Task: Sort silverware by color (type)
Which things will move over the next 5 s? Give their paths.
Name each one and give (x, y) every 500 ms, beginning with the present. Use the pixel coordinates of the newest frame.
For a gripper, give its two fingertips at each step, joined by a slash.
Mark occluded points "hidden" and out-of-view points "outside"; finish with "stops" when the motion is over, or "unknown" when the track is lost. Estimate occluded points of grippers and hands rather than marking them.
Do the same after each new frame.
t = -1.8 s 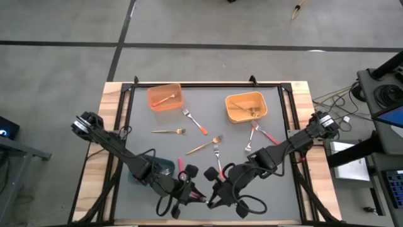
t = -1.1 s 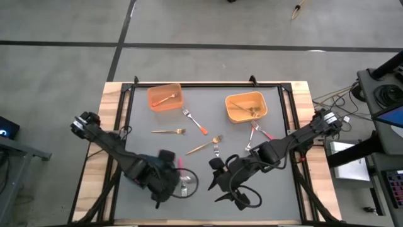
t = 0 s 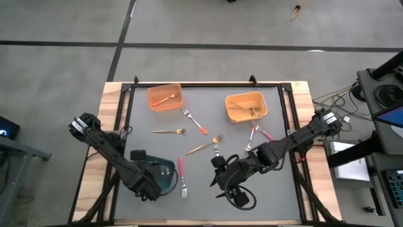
robot's left gripper: (142, 171)/(142, 172) (149, 175)/(149, 176) (150, 171)/(150, 173) (146, 171)/(147, 172) (146, 172)/(147, 174) (149, 174)/(149, 176) stops
robot's right gripper: (217, 197)/(212, 187) (212, 191)/(207, 182) (217, 183)/(212, 174) (217, 180)/(214, 171) stops

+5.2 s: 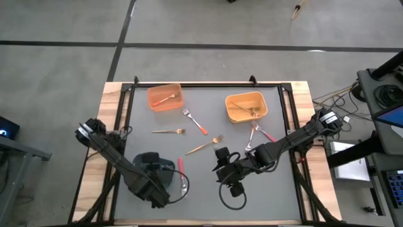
robot's left gripper: (158, 170)/(158, 174) (166, 156)/(166, 160) (168, 135)/(169, 138) (158, 125)/(160, 128) (159, 126)/(161, 129) (158, 124)/(160, 127) (155, 119)/(157, 122) (154, 117)/(156, 120) (148, 113)/(150, 116) (144, 110)/(147, 113) (143, 109)/(146, 112)
robot's right gripper: (217, 180)/(213, 171) (212, 182)/(209, 172) (201, 157)/(204, 148) (198, 130)/(202, 124) (199, 121)/(204, 116) (205, 110)/(210, 105) (195, 111)/(199, 105) (198, 118)/(201, 112) (197, 118)/(201, 111) (194, 117)/(197, 111) (192, 120)/(196, 114)

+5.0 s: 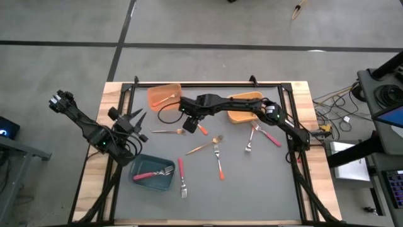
orange-handled fork: (195, 122) (195, 122) (195, 122) (195, 122) (197, 123) (191, 117) (189, 121) (188, 126) stops
robot's left gripper: (143, 109)/(146, 112) (143, 109)/(146, 112) (143, 109)/(146, 112) (143, 109)/(146, 112) (144, 109)/(147, 112) (149, 113)/(152, 116) (167, 132)/(169, 135) (171, 125)/(177, 130) (179, 120)/(184, 126) (183, 116)/(185, 119) (185, 117)/(185, 117)
robot's right gripper: (192, 120)/(196, 114) (192, 121)/(196, 116) (192, 123)/(196, 118) (194, 124)/(196, 121) (195, 122)/(195, 122) (192, 117)/(192, 117) (188, 118)/(189, 118) (187, 126)/(187, 125) (187, 125)/(187, 124) (188, 123)/(188, 123) (189, 123)/(189, 122)

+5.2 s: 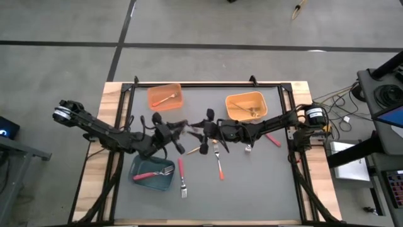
orange-handled fork: (191, 128) (190, 135) (188, 137) (188, 137) (188, 136) (188, 132) (188, 128) (188, 123) (189, 117) stops
robot's left gripper: (187, 122)/(187, 122) (190, 131)/(190, 131) (188, 133)/(188, 133) (188, 132)/(188, 132) (187, 131)/(187, 131) (187, 129)/(188, 133) (178, 119)/(182, 126) (172, 113)/(177, 118) (178, 117)/(183, 122) (186, 110)/(191, 114) (189, 111)/(191, 112)
robot's right gripper: (187, 131)/(188, 126) (188, 143)/(188, 136) (188, 140)/(188, 140) (188, 139)/(188, 139) (188, 137)/(188, 137) (188, 134)/(188, 134) (188, 126)/(188, 125) (188, 119)/(188, 119) (189, 116)/(189, 116) stops

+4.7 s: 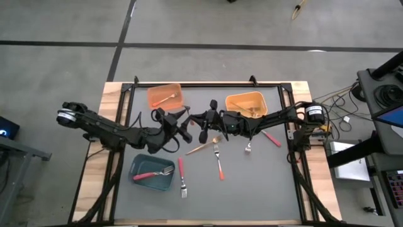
orange-handled fork: (190, 117) (190, 116) (188, 114) hidden hidden hidden (158, 91) (160, 92) (162, 93) stops
robot's left gripper: (186, 110)/(191, 114) (190, 112)/(190, 112) (189, 110)/(189, 110) (176, 99)/(176, 99) (166, 80)/(166, 80) (163, 83)/(163, 83) (164, 91)/(164, 91) (166, 93)/(166, 93) (170, 90)/(170, 90) (169, 92)/(169, 92) (168, 95)/(168, 95)
robot's right gripper: (190, 116)/(190, 116) (190, 116)/(190, 116) (190, 119)/(192, 114) (197, 117)/(200, 109) (199, 119)/(202, 112) (200, 120)/(202, 112) stops

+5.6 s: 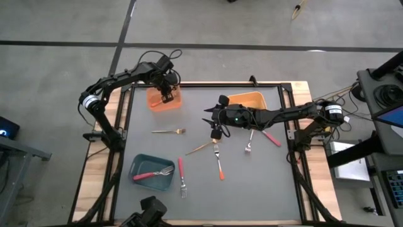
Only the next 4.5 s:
robot's left gripper: (170, 92)/(170, 92) (171, 96)/(172, 96) (173, 95)/(173, 96) (171, 89)/(172, 92) (182, 95)/(184, 98) (186, 110)/(188, 113) (187, 107)/(188, 111) stops
robot's right gripper: (203, 118)/(204, 111) (203, 119)/(205, 112) (203, 119)/(205, 112) (203, 119)/(205, 112) (205, 120)/(208, 114) (207, 133)/(210, 127) (227, 146)/(230, 142) (255, 151)/(256, 148) (257, 144)/(255, 141) (253, 145)/(249, 140)

